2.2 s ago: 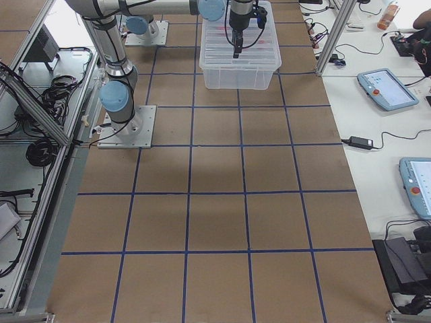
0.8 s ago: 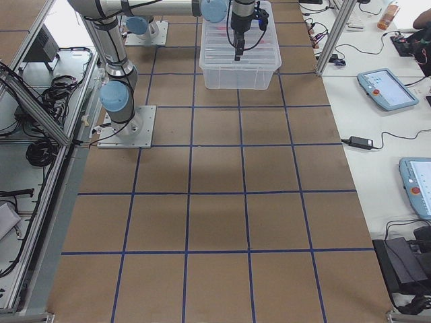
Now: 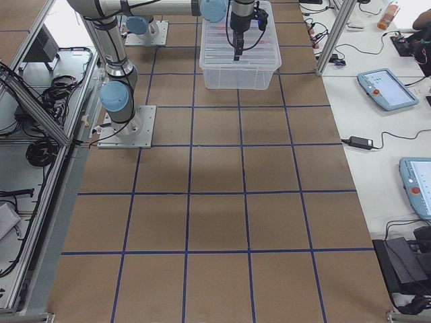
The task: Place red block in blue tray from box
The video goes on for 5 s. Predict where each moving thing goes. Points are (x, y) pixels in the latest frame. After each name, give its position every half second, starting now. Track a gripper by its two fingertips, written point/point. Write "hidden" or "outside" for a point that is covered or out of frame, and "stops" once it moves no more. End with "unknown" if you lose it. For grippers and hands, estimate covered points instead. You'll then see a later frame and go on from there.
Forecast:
clear plastic box lid: (239, 32) (239, 32) (239, 32) (239, 32) (240, 39) (240, 46) (241, 51) (241, 55) (241, 57) stops
robot gripper: (236, 61)/(237, 57) (239, 64)/(239, 60) (242, 68)/(242, 64) (244, 75)/(244, 71) (247, 83)/(247, 79) (249, 92)/(249, 88) (251, 98)/(251, 94) (251, 94)/(251, 90) (251, 85)/(251, 80) (250, 75)/(250, 71) (242, 60)/(242, 56)

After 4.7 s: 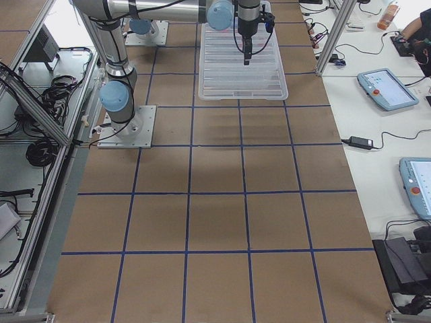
robot gripper: (246, 65)/(246, 61) (239, 57)/(239, 53) (238, 57)/(238, 52) (237, 57)/(237, 52) (237, 56)/(237, 52) (238, 56)/(238, 52) (238, 56)/(238, 52) (238, 56)/(238, 52) (239, 58)/(239, 54) (242, 73)/(242, 69) (242, 98)/(242, 94)

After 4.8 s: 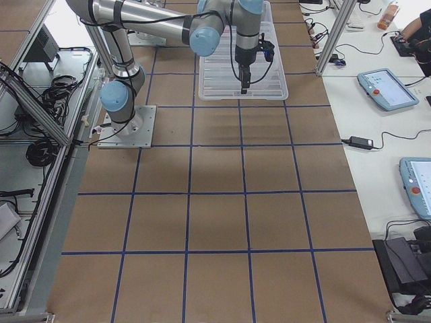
clear plastic box lid: (242, 59) (242, 59) (242, 59) (241, 54) (240, 49) (239, 44) (239, 39) stops
robot gripper: (244, 94)/(244, 90) (240, 106)/(240, 102) (236, 117)/(236, 112) (235, 110)/(236, 106) (235, 103)/(235, 99) (234, 96)/(235, 92) (236, 86)/(236, 82) (237, 79)/(238, 75) (239, 71)/(240, 67) (242, 62)/(242, 58) (244, 55)/(244, 50)

